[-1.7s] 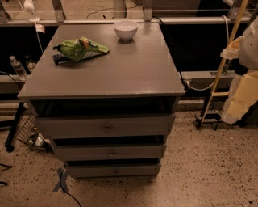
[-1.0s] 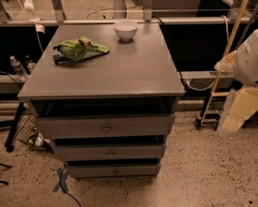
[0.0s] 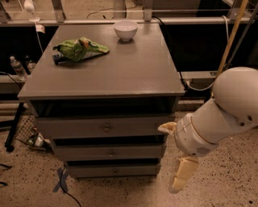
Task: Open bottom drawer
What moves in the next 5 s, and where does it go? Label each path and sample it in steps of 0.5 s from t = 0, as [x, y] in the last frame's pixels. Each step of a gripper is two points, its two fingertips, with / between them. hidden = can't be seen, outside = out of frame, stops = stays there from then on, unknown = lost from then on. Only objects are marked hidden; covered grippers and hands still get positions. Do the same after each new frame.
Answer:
robot gripper: [159, 129]/[173, 191] [157, 132]/[170, 192] [154, 144]/[163, 198] [150, 155]/[153, 203] [144, 160]/[144, 201] [142, 163]/[142, 203] [139, 166]/[139, 204] [137, 167]/[136, 204] [136, 167]/[132, 203] [136, 165]/[131, 201] [138, 165]/[134, 200]

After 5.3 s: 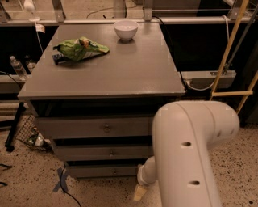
robot gripper: [139, 165]/[136, 200] [142, 164]/[139, 199] [143, 165]/[140, 198] [142, 166]/[140, 198] [138, 164]/[136, 196] [134, 161]/[132, 192] [133, 160]/[131, 189] [131, 160]/[129, 184] [131, 161]/[128, 173] [130, 165]/[128, 176] [130, 167]/[128, 179]

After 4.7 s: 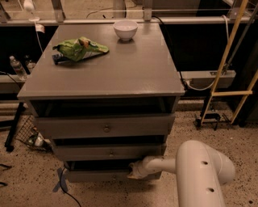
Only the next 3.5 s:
grey wooden drawer with knob: [113, 171] [113, 173] [113, 175] [113, 177] [113, 179] stops
robot gripper: [129, 165]/[128, 177] [130, 168]/[128, 180] [131, 172]/[129, 184] [131, 176]/[130, 188] [132, 180]/[131, 192] stops

